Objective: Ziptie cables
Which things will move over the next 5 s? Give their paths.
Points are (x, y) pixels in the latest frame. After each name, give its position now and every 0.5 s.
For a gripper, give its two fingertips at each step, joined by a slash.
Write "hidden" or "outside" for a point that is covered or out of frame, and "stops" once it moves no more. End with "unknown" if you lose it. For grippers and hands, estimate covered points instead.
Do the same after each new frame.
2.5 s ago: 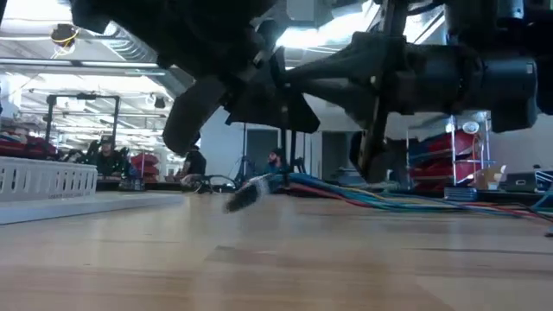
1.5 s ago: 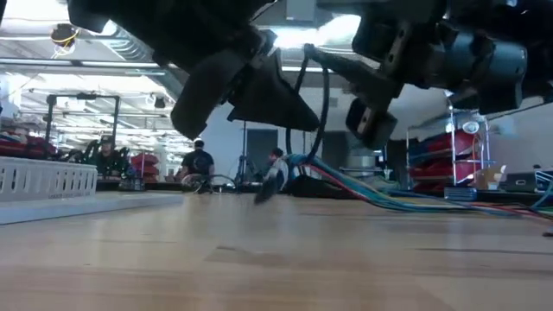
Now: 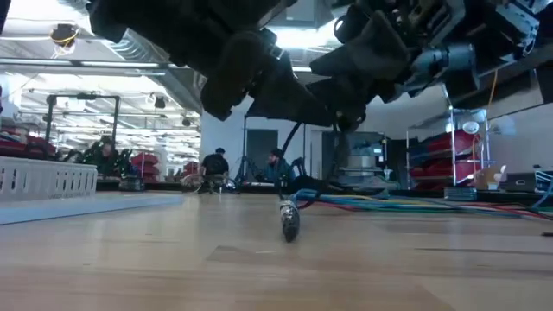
black zip tie: (314, 149) (313, 147) (313, 175) (309, 162) (311, 156) (317, 150) (316, 144) (312, 136) (305, 154) (307, 146) (307, 134)
left gripper: (334, 122)/(329, 124) (330, 129)/(326, 133) (324, 165)/(319, 169) (334, 138)/(330, 142) (341, 128)/(337, 131) (340, 125)/(336, 129) (334, 140)/(329, 145) (328, 167)/(323, 173) (322, 174)/(317, 180) (324, 165)/(319, 171) (326, 162)/(321, 168)
right gripper: (310, 66)/(305, 87) (300, 82)/(305, 89) (317, 69)/(321, 74) (326, 86)/(327, 103) (316, 83)/(316, 100) (303, 86)/(306, 93) (300, 84)/(304, 91) (321, 56)/(324, 61) (346, 48)/(349, 55) (327, 98)/(324, 122) (298, 109)/(303, 127)

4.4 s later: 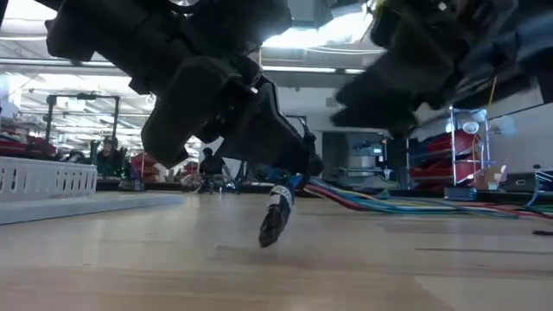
multicolored cable bundle: (385, 205) (387, 205) (387, 206) (378, 207) (384, 208) (393, 209) (399, 209) stops
black zip tie: (307, 149) (307, 137) (305, 130) (299, 151) (286, 168) (272, 183) (262, 192) (260, 194) (257, 196) (257, 194) (261, 186)
left gripper: (322, 167)/(318, 173) (327, 161)/(322, 167) (323, 166)/(318, 173) (315, 182)/(310, 189) (309, 194)/(304, 201) (303, 206)/(297, 213) (299, 214)/(293, 219) stops
right gripper: (336, 96)/(331, 119) (299, 107)/(303, 128) (302, 113)/(306, 122) (328, 106)/(333, 112) (329, 124)/(332, 131) (323, 149)/(324, 158) (320, 164)/(319, 174) (319, 163)/(318, 174) (319, 162)/(317, 173) (307, 161)/(310, 175) (276, 160)/(294, 182)

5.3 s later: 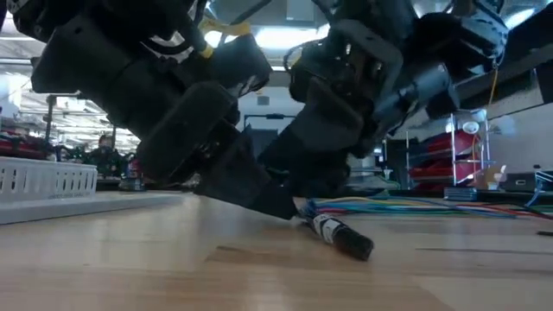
black zip tie: (264, 181) (278, 180) (276, 175) (272, 171) (283, 147) (297, 143) (302, 138) (301, 134) (300, 134) (303, 130) (305, 127)
left gripper: (297, 213)/(291, 217) (292, 214)/(286, 219) (295, 213)/(288, 220) (293, 210)/(287, 218) (283, 206)/(278, 215) (287, 183)/(284, 187) (305, 187)/(301, 193) (312, 172)/(305, 179) (316, 177)/(312, 188) (324, 185)/(319, 197) (319, 185)/(313, 196)
right gripper: (257, 160)/(283, 186) (261, 167)/(276, 182) (265, 163)/(274, 178) (262, 163)/(270, 177) (277, 144)/(282, 152) (296, 160)/(300, 168) (298, 149)/(302, 156) (299, 149)/(303, 156) (298, 149)/(303, 156) (297, 146)/(301, 154) (292, 138)/(297, 146)

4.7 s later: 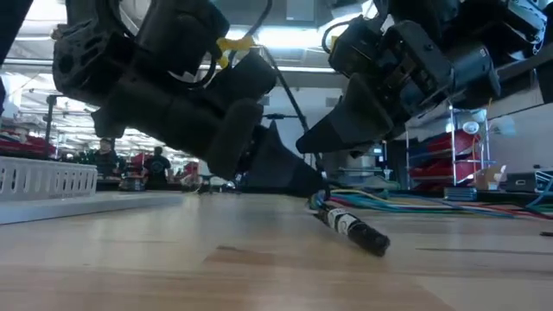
multicolored cable bundle: (406, 206) (397, 206) (382, 206) (382, 206) (382, 206) (382, 206) (381, 197) (378, 155) (373, 154) (365, 193) (357, 196)
black zip tie: (304, 126) (310, 125) (329, 113) (323, 110) (279, 116) (279, 116) (281, 108) (297, 72) (310, 64) (311, 87) (304, 91)
left gripper: (327, 184)/(321, 196) (313, 186)/(304, 198) (297, 192)/(277, 205) (299, 191)/(279, 205) (302, 189)/(282, 204) (302, 189)/(285, 202) (302, 192)/(291, 202) (303, 200)/(296, 207) (293, 183)/(286, 191) (280, 143)/(272, 154) (292, 133)/(285, 144)
right gripper: (296, 144)/(300, 152) (298, 118)/(302, 126) (325, 42)/(330, 51) outside (393, 94)/(402, 85) (325, 160)/(336, 156) (297, 163)/(303, 174) (300, 98)/(306, 108) (303, 77)/(308, 87) (300, 109)/(305, 118) (293, 118)/(298, 126)

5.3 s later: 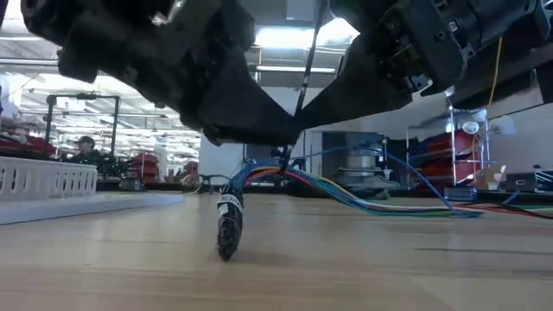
multicolored cable bundle: (354, 197) (354, 205) (353, 205) (345, 206) (343, 206) (344, 206) (345, 206) (347, 204) (328, 207) (327, 210) (345, 210)
black zip tie: (303, 91) (300, 101) (296, 103) (291, 105) (290, 108) (292, 112) (295, 116) (303, 122) (300, 142) (296, 145) (299, 133)
left gripper: (300, 132)/(293, 143) (303, 161)/(296, 166) (304, 160)/(298, 164) (297, 170)/(289, 176) (295, 174)/(287, 181) (297, 174)/(289, 180) (298, 173)/(291, 180) (303, 167)/(296, 175) (300, 192)/(293, 200) (299, 201)/(292, 208) (305, 185)/(297, 192)
right gripper: (294, 119)/(299, 128) (292, 122)/(297, 130) (286, 141)/(291, 149) (271, 124)/(276, 132) (268, 122)/(272, 130) (272, 129)/(276, 138) (276, 137)/(281, 145) (284, 140)/(289, 149) (309, 111)/(319, 105) (311, 107)/(322, 100) (291, 134)/(298, 140)

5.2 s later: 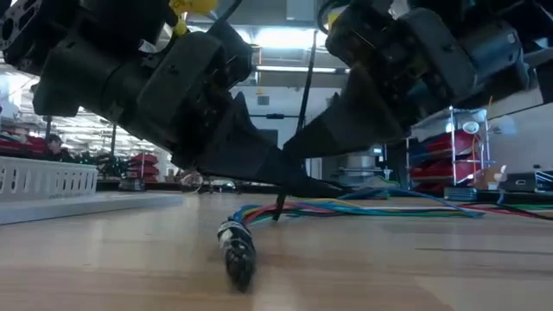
multicolored cable bundle: (353, 210) (346, 210) (343, 209) (345, 209) (357, 210) (357, 202) (356, 195) (353, 194) (340, 195) (332, 194) (332, 193)
black zip tie: (300, 128) (308, 125) (307, 127) (302, 119) (285, 122) (275, 117) (270, 112) (269, 107) (275, 105) stops
left gripper: (307, 178)/(299, 185) (294, 168)/(286, 181) (285, 189)/(277, 198) (292, 197)/(286, 205) (304, 201)/(299, 208) (302, 186)/(296, 193) (301, 175)/(293, 181) (303, 175)/(294, 181) (298, 175)/(289, 182) (293, 171)/(286, 178) (291, 166)/(284, 174)
right gripper: (283, 145)/(289, 156) (291, 165)/(296, 174) (290, 164)/(294, 172) (289, 163)/(293, 171) (287, 161)/(291, 170) (280, 148)/(284, 156) (275, 137)/(279, 146) (274, 138)/(278, 146) (274, 139)/(279, 147) (289, 129)/(294, 138) (290, 129)/(296, 139)

